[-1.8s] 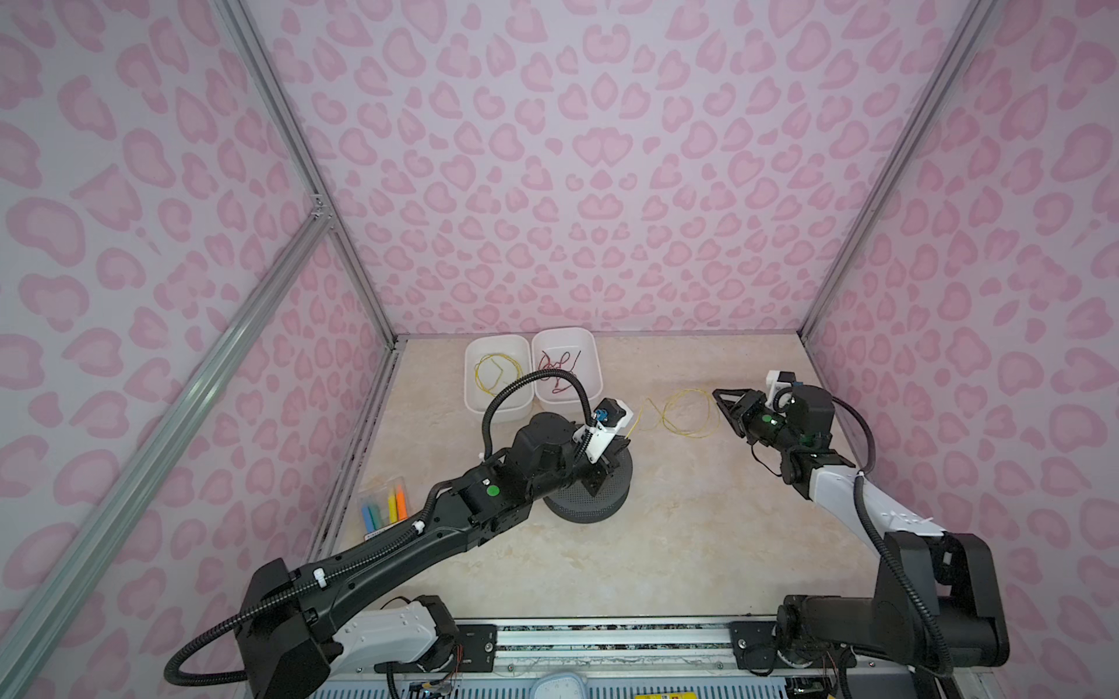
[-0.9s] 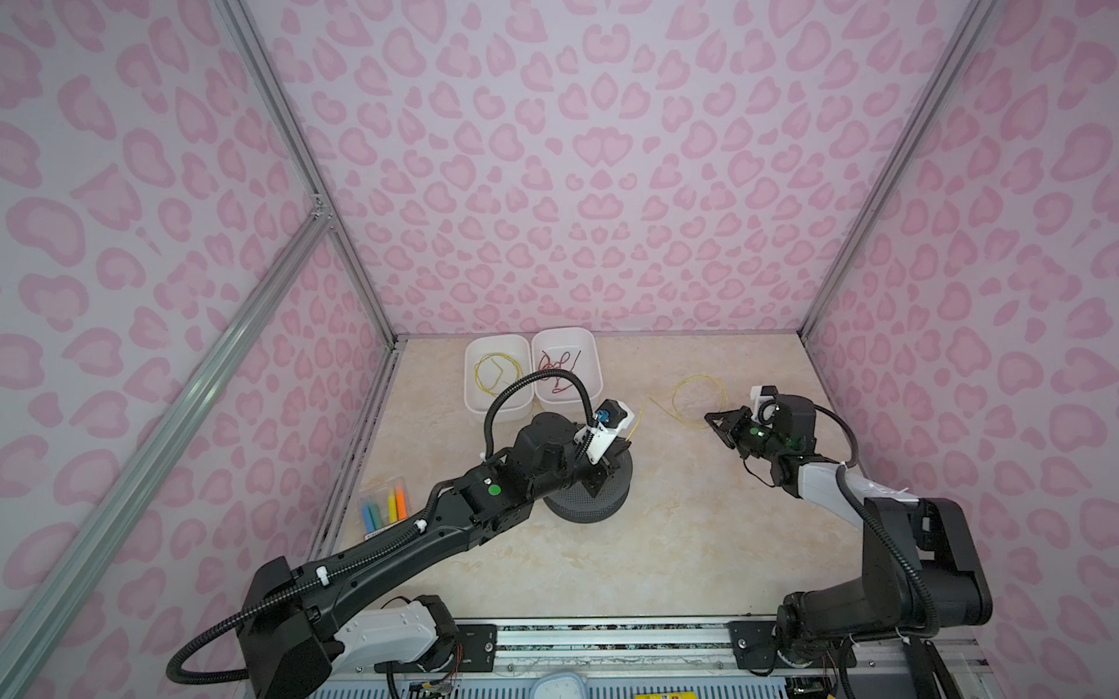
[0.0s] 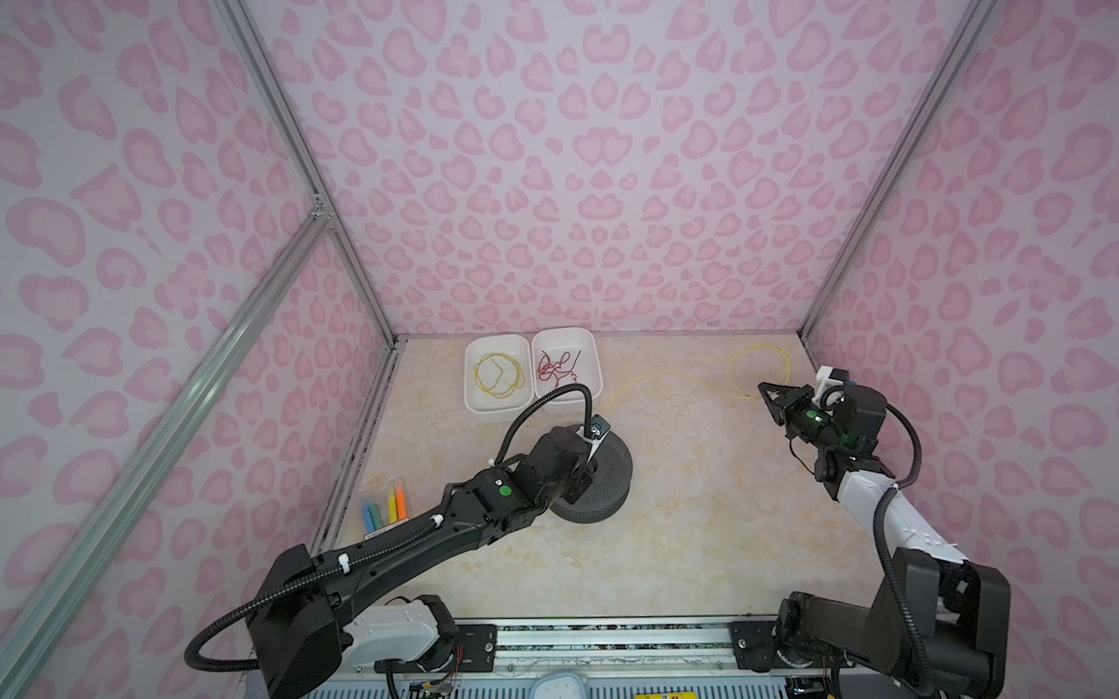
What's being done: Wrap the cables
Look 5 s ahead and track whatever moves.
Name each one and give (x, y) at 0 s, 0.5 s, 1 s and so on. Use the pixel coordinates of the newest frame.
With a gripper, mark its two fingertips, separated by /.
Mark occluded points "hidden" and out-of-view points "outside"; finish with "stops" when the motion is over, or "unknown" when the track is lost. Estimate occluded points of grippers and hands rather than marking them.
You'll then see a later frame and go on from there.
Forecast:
long yellow cable: (673, 398) (633, 414) (605, 437) (605, 437) (584, 447) (578, 451) (583, 450) (601, 445) (642, 439) (648, 426) (642, 422)
robot's left gripper: (578, 448)/(586, 456) (589, 372)/(619, 401) (677, 407)/(694, 435) (673, 416)/(679, 425) (660, 421)/(661, 423) (660, 424)/(660, 425) (659, 429)/(660, 430) (648, 443)/(649, 445) (629, 451)/(630, 453) (610, 446)/(611, 447) (594, 441)/(601, 453)
robot's right gripper: (759, 385)/(759, 385) (707, 392)/(707, 392) (687, 397)/(687, 397) (684, 407)/(684, 408) (712, 390)/(718, 400) (697, 403)/(706, 410) (686, 403)/(687, 403) (735, 380)/(735, 381) (801, 363)/(801, 363) (825, 363)/(825, 363) (820, 360)/(820, 360)

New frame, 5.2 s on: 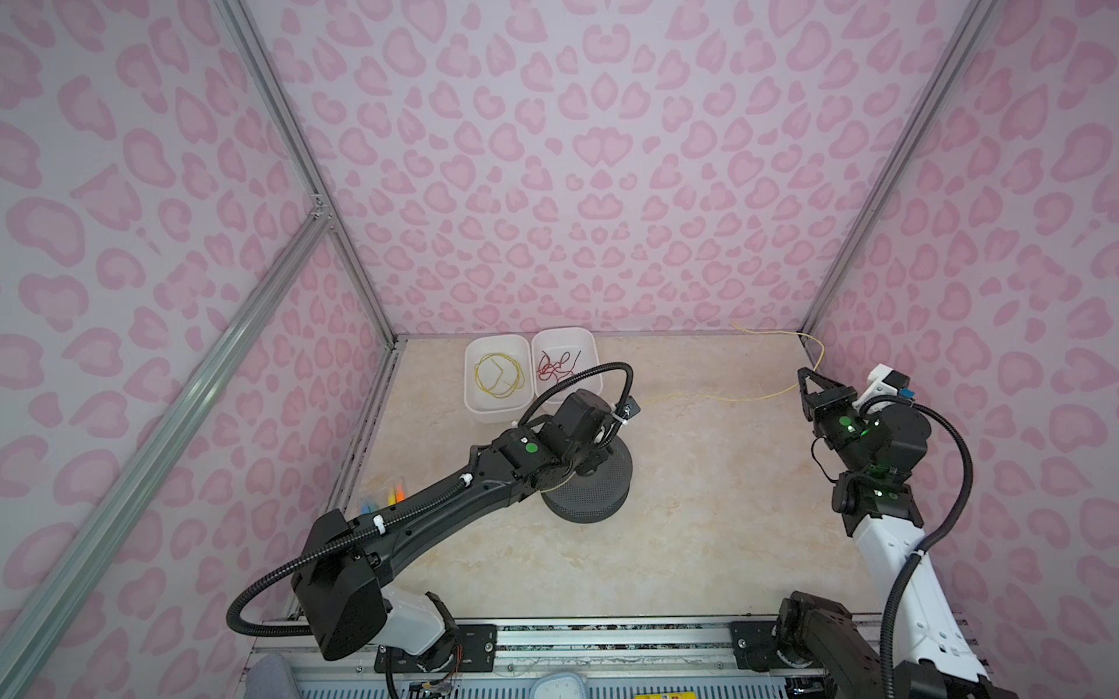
long yellow cable: (633, 416) (628, 439) (622, 443) (612, 454) (583, 474) (535, 502) (518, 512) (518, 512) (533, 500) (572, 480) (592, 467)
robot's left gripper: (585, 415)/(602, 440) (686, 384)/(702, 415) (746, 402)/(755, 422) (740, 417)/(741, 418) (682, 448)/(683, 449) (628, 461)/(628, 462) (630, 464)/(630, 466) (633, 465)/(634, 466) (633, 462)/(634, 463) (659, 443)/(660, 444) (667, 450)/(668, 451)
robot's right gripper: (802, 370)/(802, 370) (769, 379)/(769, 380) (761, 381)/(761, 382) (754, 389)/(755, 392) (738, 375)/(754, 383) (663, 393)/(689, 385) (638, 403)/(662, 388) (630, 417)/(651, 401) (671, 378)/(672, 378) (747, 385)/(748, 385) (779, 354)/(784, 370)

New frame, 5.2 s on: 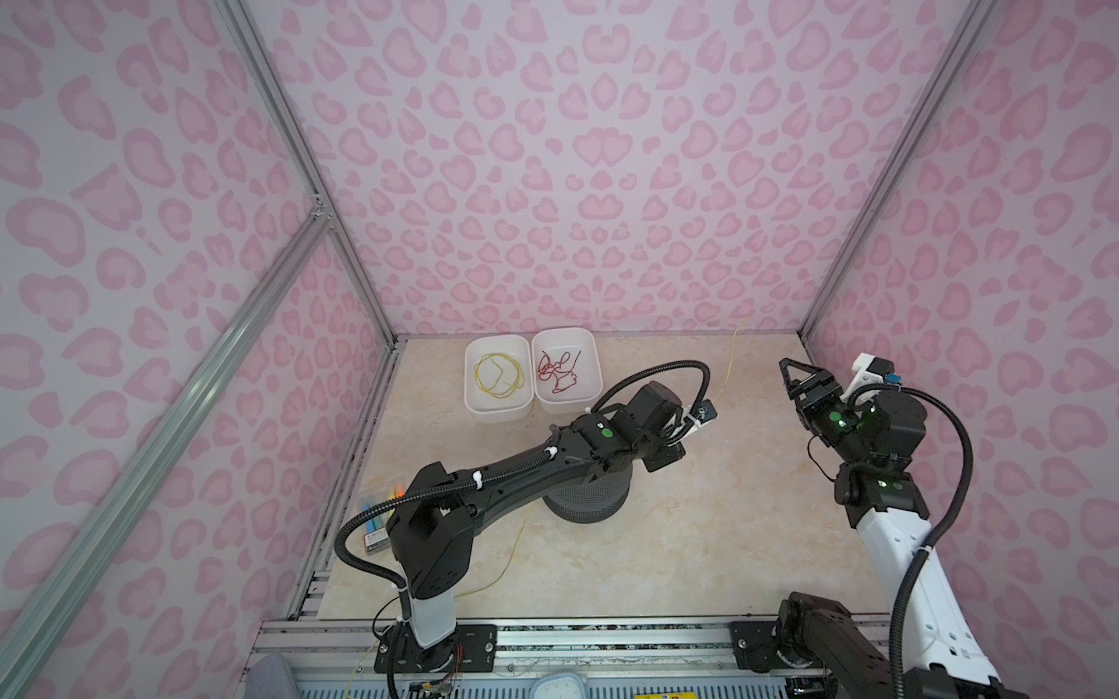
long yellow cable: (591, 465) (595, 461) (597, 456) (605, 442) (620, 427) (637, 420) (654, 413) (687, 404) (713, 404) stops
robot's left gripper: (674, 432)/(675, 433) (694, 420)/(694, 421) (696, 419)/(697, 421) (637, 404)/(660, 434) (536, 463)/(573, 487) (538, 517)/(553, 525) (570, 501)/(571, 502) (620, 462)/(621, 463) (660, 420)/(662, 421) (667, 428)/(668, 429) (653, 422)/(675, 440)
robot's right gripper: (782, 361)/(791, 381) (708, 389)/(718, 401) (711, 394)/(712, 395) (745, 377)/(745, 377) (744, 371)/(744, 372) (748, 369)/(748, 369) (767, 369)/(767, 370) (773, 363)/(781, 383) (721, 397)/(732, 416) (666, 400)/(673, 408) (674, 398)/(675, 399)

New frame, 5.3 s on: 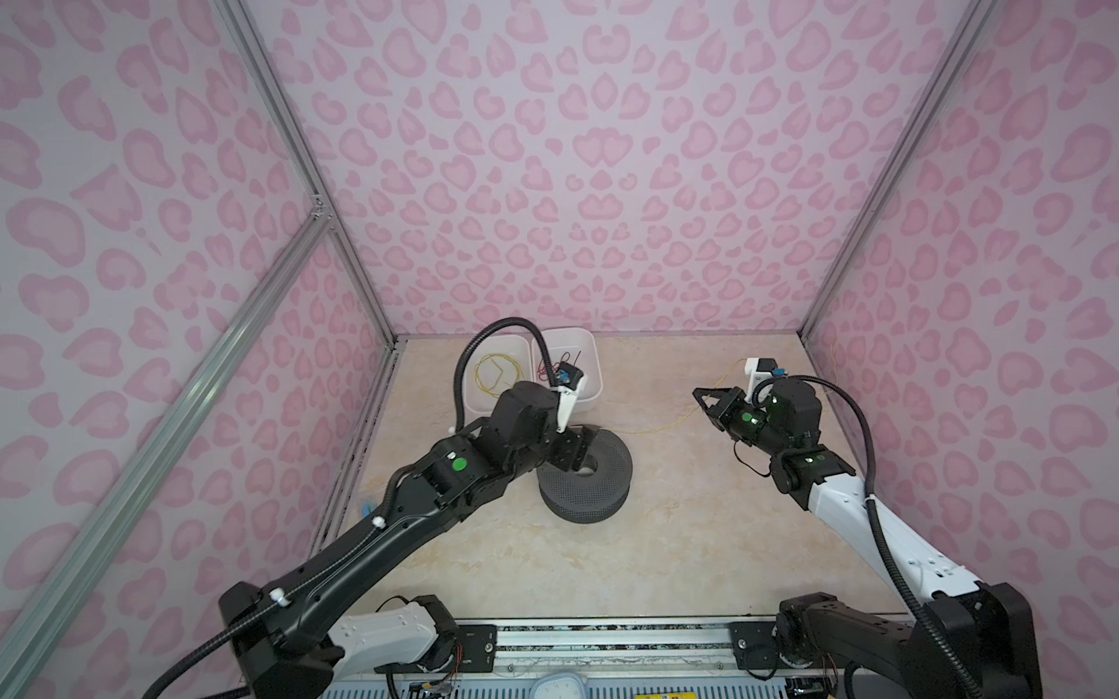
robot's left gripper: (561, 409)/(597, 429) (489, 446)/(524, 448) (532, 428)/(563, 434) (547, 408)/(548, 409) (557, 401)/(558, 401) (571, 395)/(572, 396) (564, 385)/(564, 385) (558, 373)/(559, 373) (565, 372)/(565, 372) (567, 377)/(568, 377) (564, 376)/(581, 375)
robot's right gripper: (695, 391)/(695, 392) (697, 390)/(698, 390) (695, 390)/(695, 390) (699, 391)/(699, 391) (699, 394)/(699, 395) (692, 394)/(701, 406) (678, 406)/(691, 422) (649, 421)/(664, 436) (602, 403)/(610, 424) (578, 385)/(578, 393) (586, 380)/(586, 381)

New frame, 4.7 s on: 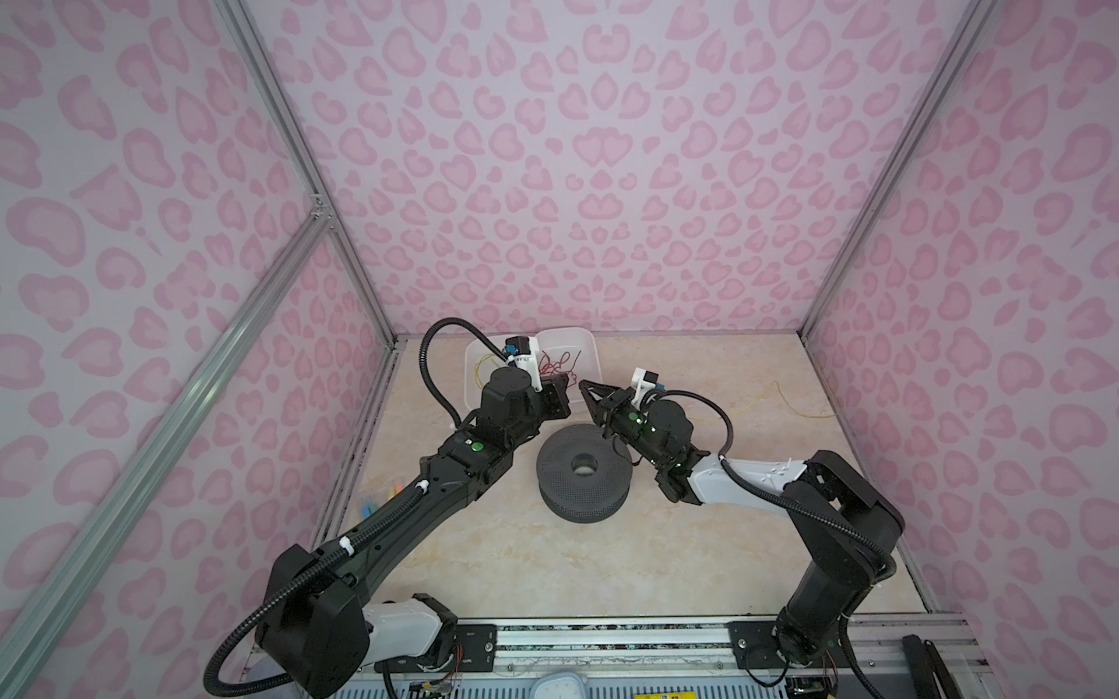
long yellow cable: (703, 402) (705, 404) (710, 412) (729, 425) (740, 430) (744, 430) (746, 428) (746, 427) (746, 423) (761, 425) (772, 429)
robot's left gripper: (567, 377)/(568, 377) (549, 357)/(579, 354) (527, 404)/(554, 401) (571, 431)/(599, 443) (597, 405)/(624, 418) (620, 433)/(637, 437) (625, 435)/(632, 437) (621, 436)/(623, 436) (624, 443)/(625, 444) (614, 457)/(626, 465) (543, 449)/(570, 456)
robot's right gripper: (580, 383)/(580, 385) (595, 379)/(595, 380) (622, 390)/(622, 390) (640, 397)/(640, 397) (646, 399)/(647, 399) (649, 396)/(649, 397) (650, 395)/(650, 396) (655, 398)/(656, 398) (653, 397)/(654, 397) (670, 389)/(671, 389) (677, 390)/(678, 390)

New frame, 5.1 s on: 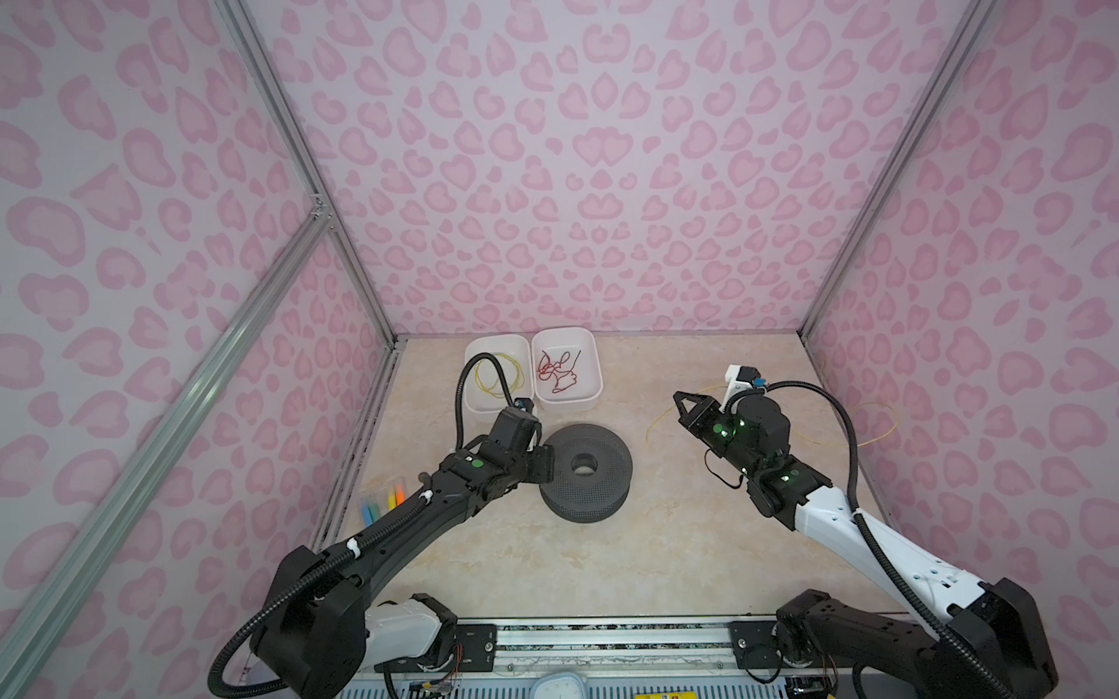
long yellow cable: (775, 430) (778, 432) (778, 432) (780, 430) (783, 428) (785, 426) (790, 426) (779, 421) (756, 411) (734, 402) (703, 391)
dark gray spool: (584, 474) (584, 474) (593, 472) (590, 458) (587, 445) (584, 432) (588, 434) stops
robot's left gripper: (524, 456)/(554, 459) (532, 467)/(559, 460) (549, 466)/(560, 463) (559, 454)/(561, 453) (556, 427)/(558, 427) (587, 419)/(589, 419) (592, 418)/(599, 418) (585, 413)/(607, 417) (550, 395)/(574, 400) (575, 398)/(596, 405) (554, 392)/(579, 398)
robot's right gripper: (676, 394)/(677, 395) (679, 395)/(679, 396) (679, 394)/(679, 395) (681, 392)/(681, 392) (681, 392)/(682, 392) (690, 389)/(690, 389) (695, 391)/(695, 391) (690, 392)/(690, 392) (673, 389)/(673, 389) (651, 370)/(652, 370) (614, 360)/(614, 361)

